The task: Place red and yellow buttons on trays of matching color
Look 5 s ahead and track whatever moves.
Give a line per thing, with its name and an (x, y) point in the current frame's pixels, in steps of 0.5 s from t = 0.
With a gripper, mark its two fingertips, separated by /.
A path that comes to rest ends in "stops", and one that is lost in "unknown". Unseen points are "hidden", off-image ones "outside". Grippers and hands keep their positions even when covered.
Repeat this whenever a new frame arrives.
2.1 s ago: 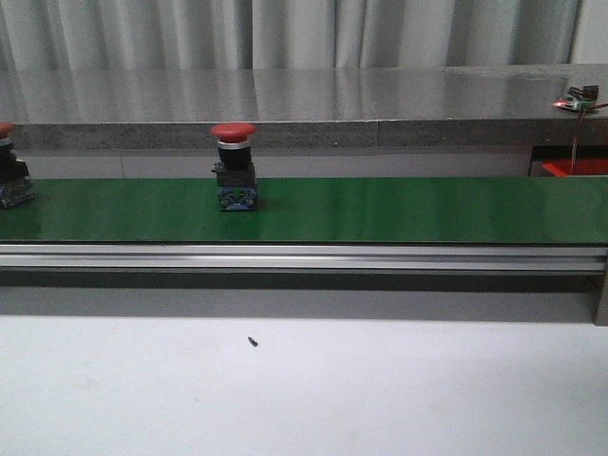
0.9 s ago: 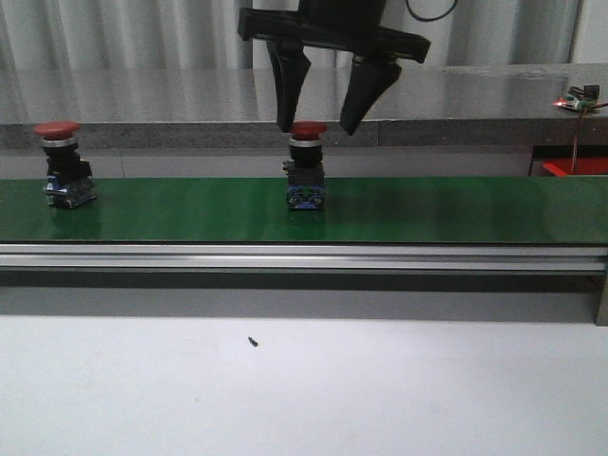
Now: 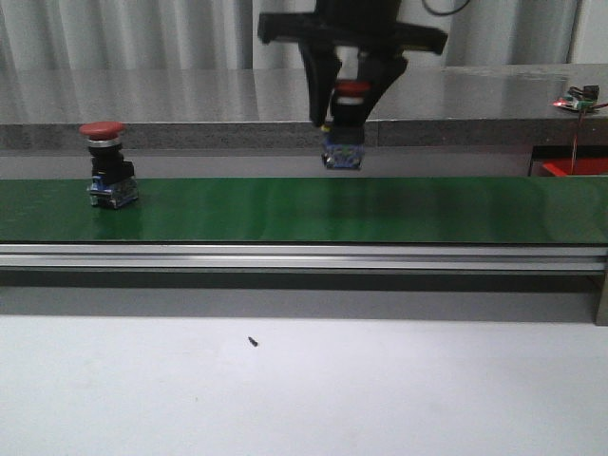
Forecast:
red push button: (347, 125) (562, 28) hidden hidden hidden hidden hidden hidden hidden hidden hidden
red push button: (109, 165) (134, 165) (160, 165) (185, 165) (209, 165) (231, 165) (252, 165) (272, 165) (296, 165) (321, 165) (348, 165)
robot's right gripper: (324, 116)/(358, 117) (530, 16)/(569, 16) outside outside outside outside outside outside outside outside (377, 18)/(427, 34)

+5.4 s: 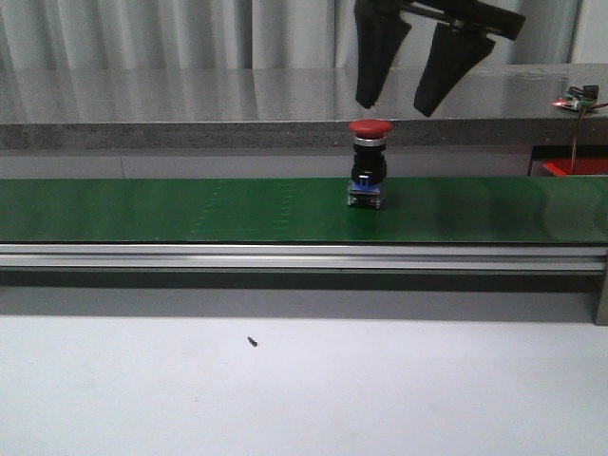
red push button: (369, 164) (387, 163) (403, 161) (494, 96) hidden hidden hidden hidden hidden hidden hidden
robot's right gripper: (376, 97)/(423, 105) (380, 147)/(426, 150) (391, 162)/(423, 163) (460, 94)/(494, 95) outside outside outside outside outside outside outside

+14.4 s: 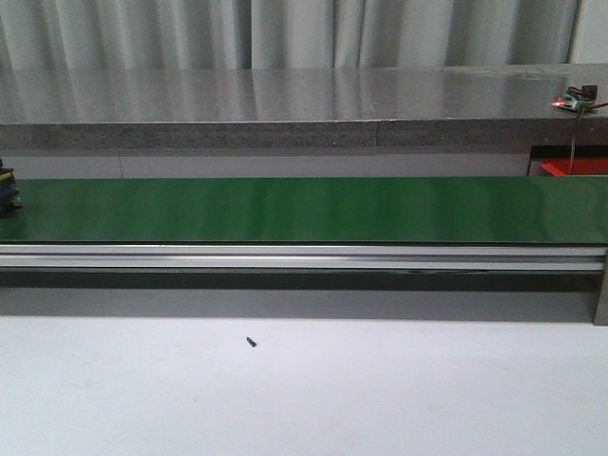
yellow push button: (0, 175) (19, 174) (37, 173) (58, 172) (83, 172) (108, 172) (132, 172) (156, 172) (181, 172) (206, 172) (228, 172)

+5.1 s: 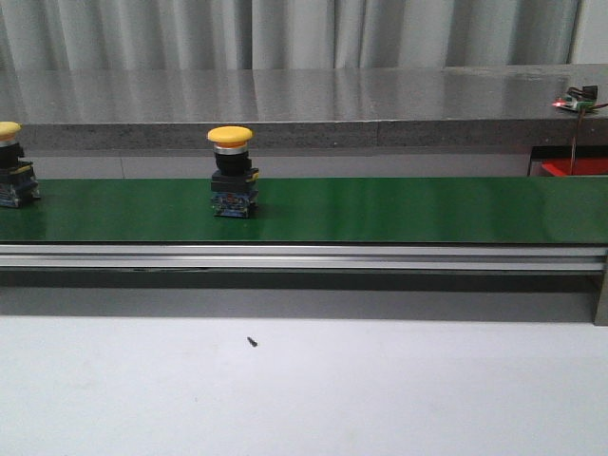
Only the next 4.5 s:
yellow push button: (233, 172) (258, 172) (282, 172) (306, 172) (332, 172) (354, 153) (399, 84) hidden hidden hidden
yellow push button: (9, 165) (30, 165) (51, 165) (72, 165) (96, 165) (119, 165) (140, 165) (164, 165) (187, 165) (205, 165)
robot's right gripper: outside (548, 9)/outside (440, 132)/(456, 99) (351, 126)/(367, 105) (335, 165)/(349, 148) (340, 165)/(351, 154) (424, 42)/(447, 41) outside outside outside

